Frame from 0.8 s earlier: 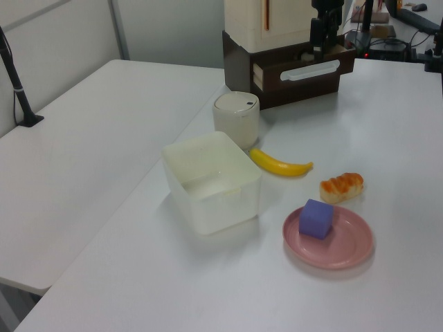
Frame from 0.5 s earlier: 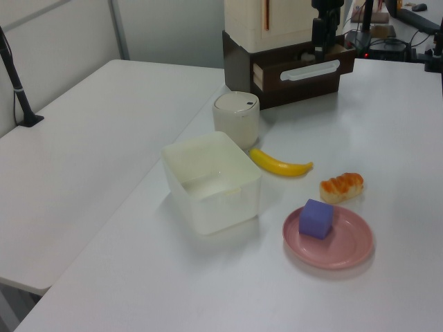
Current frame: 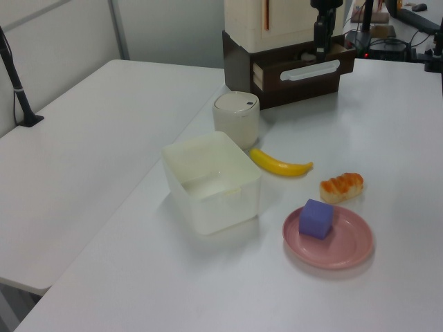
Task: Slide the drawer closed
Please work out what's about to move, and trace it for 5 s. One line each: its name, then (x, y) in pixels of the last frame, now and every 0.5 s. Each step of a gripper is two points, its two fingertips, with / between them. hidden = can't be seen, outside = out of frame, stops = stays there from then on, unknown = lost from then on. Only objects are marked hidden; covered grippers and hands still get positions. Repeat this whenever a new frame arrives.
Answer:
dark brown drawer with white handle: (304, 66) (304, 66) (304, 66) (304, 66) (304, 66) (304, 66) (304, 66) (303, 66) (301, 64) (297, 60) (295, 57)
gripper: (325, 50)/(320, 59) (322, 59)/(322, 59) (319, 64)/(319, 64) (318, 82)/(318, 82) (316, 97)/(316, 97) (316, 101)/(316, 101) (315, 91)/(315, 91) (318, 84)/(317, 84) (313, 78)/(313, 78) (310, 75)/(309, 75) (307, 74)/(307, 74)

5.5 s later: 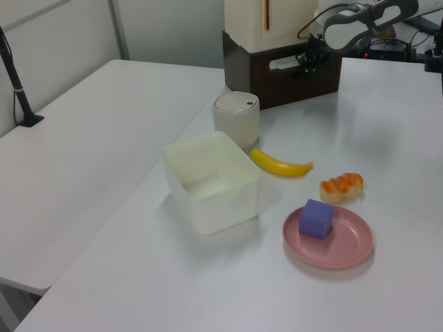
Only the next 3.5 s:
gripper: (307, 74)/(307, 74) (300, 80)/(300, 80) (305, 81)/(304, 81) (319, 70)/(312, 79) (325, 61)/(313, 76) (325, 51)/(313, 63) stops

